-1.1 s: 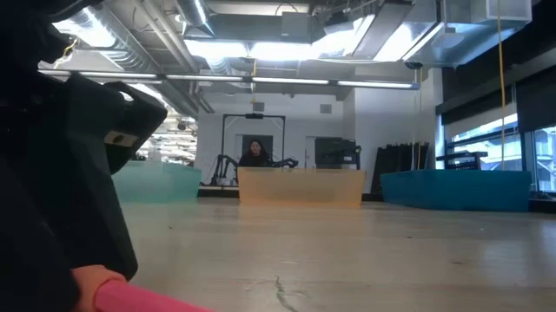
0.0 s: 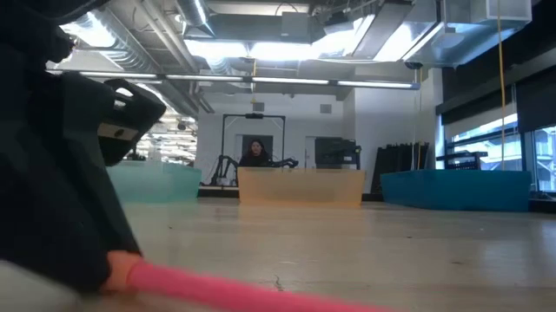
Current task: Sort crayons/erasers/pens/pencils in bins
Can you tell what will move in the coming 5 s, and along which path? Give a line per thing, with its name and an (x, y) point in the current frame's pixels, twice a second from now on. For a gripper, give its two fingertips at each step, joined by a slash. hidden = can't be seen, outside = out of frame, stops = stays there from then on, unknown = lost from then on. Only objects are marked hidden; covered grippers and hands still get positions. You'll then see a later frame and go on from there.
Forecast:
pink pencil with orange eraser cap: (265, 297) (333, 114) (246, 49) (171, 95) (124, 121) hidden hidden hidden hidden hidden hidden
robot's left gripper: (122, 278)/(121, 278) (149, 110)/(149, 110) (177, 45)/(177, 45) (138, 88)/(138, 88) (111, 116)/(111, 116) (111, 158)/(112, 159) (99, 165)/(104, 168) (144, 145)/(144, 145) (168, 63)/(168, 63) (142, 17)/(142, 17) (121, 6)/(121, 6)

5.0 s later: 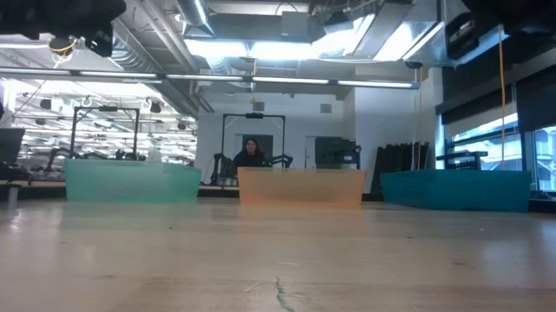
robot's left gripper: (122, 5)/(122, 5) (111, 10)/(111, 10) (116, 54)/(116, 54) stops
robot's right gripper: outside outside (472, 13)/(472, 13) (473, 36)/(473, 36) (488, 50)/(488, 50) (476, 70)/(471, 71) (482, 106)/(477, 108) stops

